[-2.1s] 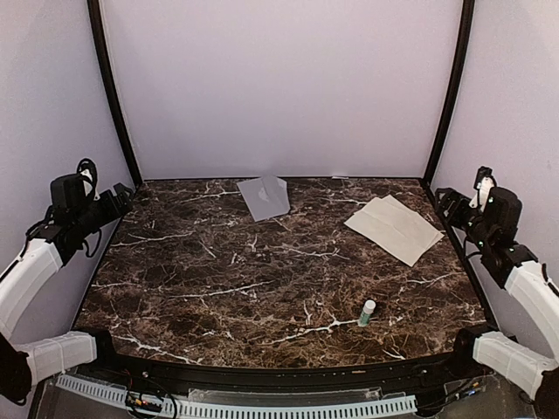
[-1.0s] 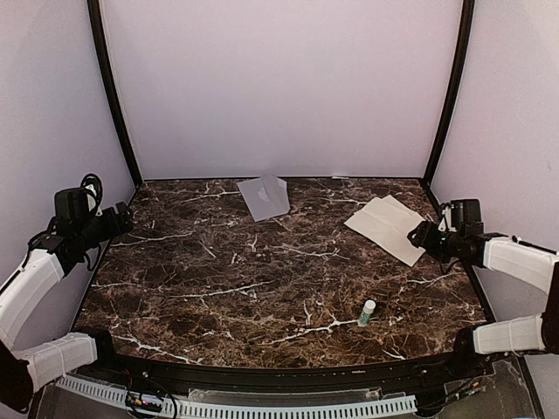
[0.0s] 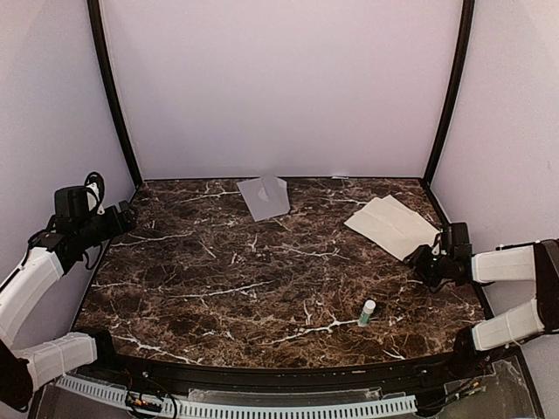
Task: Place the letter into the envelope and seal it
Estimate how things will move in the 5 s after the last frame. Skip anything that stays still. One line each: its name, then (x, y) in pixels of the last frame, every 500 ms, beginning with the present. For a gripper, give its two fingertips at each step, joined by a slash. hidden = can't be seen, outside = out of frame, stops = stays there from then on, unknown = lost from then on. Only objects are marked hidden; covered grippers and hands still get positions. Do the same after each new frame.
cream letter with ornate border: (393, 230) (393, 230) (391, 229) (390, 229) (390, 229) (390, 229) (386, 232) (374, 245) (371, 249) stops
robot's right gripper: (405, 259)/(415, 271) (405, 255)/(412, 265) (407, 260)/(408, 261) (411, 245)/(411, 245) (378, 227)/(399, 229) (361, 231)/(386, 228) (348, 238)/(372, 237) (336, 254)/(359, 255) (360, 222)/(383, 229) (407, 232)/(423, 240) (409, 245)/(419, 251)

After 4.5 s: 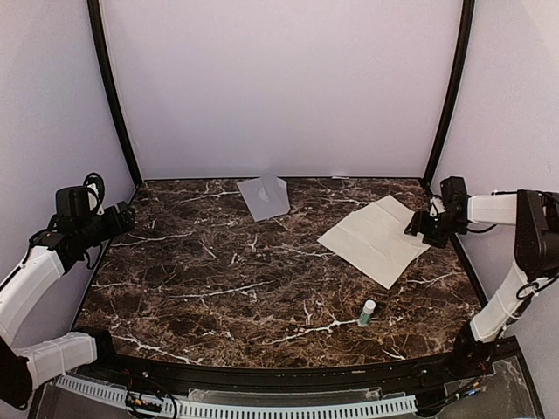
cream letter with ornate border: (371, 249) (369, 248) (367, 248) (364, 248) (361, 248) (361, 248) (361, 248) (360, 248) (359, 248) stops
robot's left gripper: (107, 222)/(134, 211) (107, 223)/(134, 212) (107, 223)/(133, 212) (107, 223)/(134, 213) (122, 213)/(145, 207) (157, 217)/(181, 218) stops
robot's right gripper: (406, 231)/(422, 240) (409, 245)/(419, 251) (411, 246)/(415, 249) (411, 249)/(411, 249) (413, 231)/(413, 232) (408, 229)/(415, 235) (412, 240)/(420, 247) (407, 245)/(413, 250) (406, 245)/(409, 248) (406, 247)/(406, 248) (405, 239)/(405, 239)

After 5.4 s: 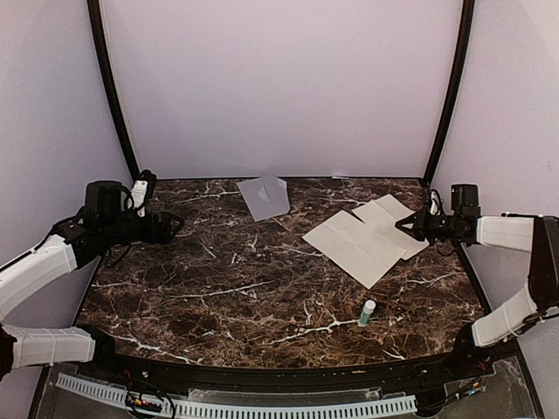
cream letter with ornate border: (355, 248) (355, 248) (355, 248) (355, 248) (355, 248) (354, 248) (350, 248) (345, 249) (344, 248) (344, 246) (349, 234)
robot's left gripper: (159, 217)/(183, 222) (161, 218)/(185, 222) (167, 221)/(190, 225) (184, 230)/(206, 233) (230, 230)/(251, 230) (265, 225)/(284, 223) (295, 223)/(314, 222) (300, 236)/(319, 235) (302, 247)/(320, 246) (302, 247)/(320, 246) (297, 221)/(319, 224)
robot's right gripper: (398, 225)/(398, 225) (403, 232)/(412, 240) (406, 236)/(417, 245) (407, 236)/(418, 244) (403, 244)/(409, 249) (399, 242)/(404, 247) (392, 232)/(397, 237) (384, 238)/(388, 243) (381, 238)/(384, 242) (373, 240)/(374, 241) (382, 216)/(382, 216)

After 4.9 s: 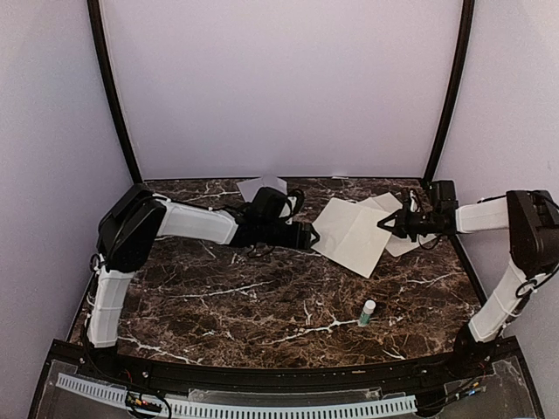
cream letter with ornate border: (351, 237) (339, 224) (329, 218) (319, 218) (310, 218) (309, 216) (313, 213) (310, 202) (304, 186) (297, 175) (295, 189)
robot's left gripper: (297, 236)/(318, 238) (293, 177)/(320, 186) (289, 219)/(323, 236) (277, 228)/(315, 246) (285, 237)/(308, 248) (293, 238)/(294, 239) (294, 236)/(294, 236) (278, 178)/(279, 178) (274, 151)/(274, 151) (261, 171)/(260, 171) (258, 181)/(258, 181)
robot's right gripper: (379, 224)/(379, 225) (371, 201)/(371, 201) (323, 198)/(323, 198) (309, 209)/(309, 209) (309, 206)/(309, 206) (311, 206)/(311, 207) (321, 184)/(342, 204) (344, 185)/(367, 204) (355, 193)/(373, 208) (359, 181)/(373, 190) (358, 188)/(370, 190)

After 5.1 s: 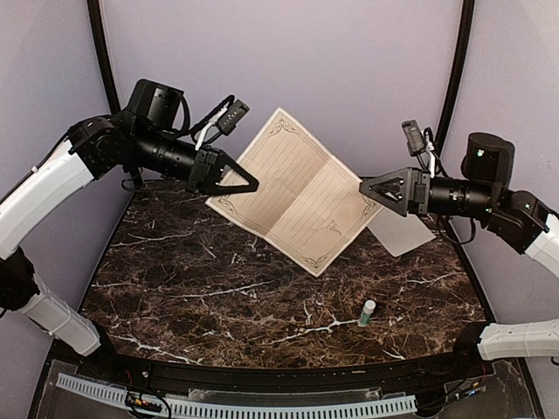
cream letter with ornate border: (295, 193) (283, 209) (289, 216) (294, 222) (314, 215) (334, 213) (345, 218) (352, 224) (351, 225) (341, 223) (357, 217)
robot's left gripper: (257, 186)/(257, 186) (250, 207)/(250, 207) (248, 214)/(248, 214) (252, 209)/(252, 209) (258, 212)/(258, 220) (242, 166)/(231, 175) (248, 153)/(253, 153) (258, 163)/(266, 164) (293, 208)/(298, 215) (273, 204)/(269, 216) (253, 161)/(255, 163)
robot's right gripper: (361, 187)/(369, 187) (343, 194)/(352, 187) (336, 209)/(338, 202) (342, 228)/(342, 227) (353, 214)/(353, 214) (360, 197)/(360, 197) (374, 203)/(374, 203) (375, 209)/(375, 209) (368, 207)/(368, 207) (361, 204)/(361, 204) (372, 204)/(372, 204)

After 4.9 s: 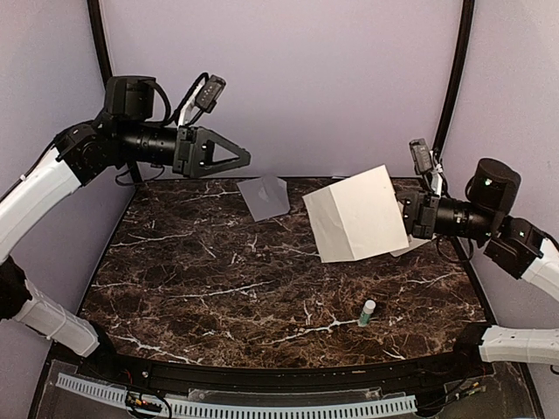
cream letter with ornate border: (356, 216) (357, 225) (350, 244) (352, 255) (347, 260) (340, 266) (329, 272) (323, 273) (318, 275) stops
robot's left gripper: (249, 157)/(249, 160) (285, 191)/(281, 200) (315, 225)/(312, 239) (316, 225)/(321, 245) (313, 225)/(317, 246) (315, 240)/(315, 253) (311, 256)/(311, 259) (297, 267)/(297, 267) stops
robot's right gripper: (369, 204)/(369, 204) (371, 213)/(371, 213) (357, 232)/(357, 232) (349, 245)/(349, 245) (353, 250)/(352, 250) (345, 253)/(345, 253) (341, 254)/(341, 254) (350, 246)/(349, 239) (349, 249)/(344, 240) (353, 250)/(344, 241) (341, 257)/(341, 257)

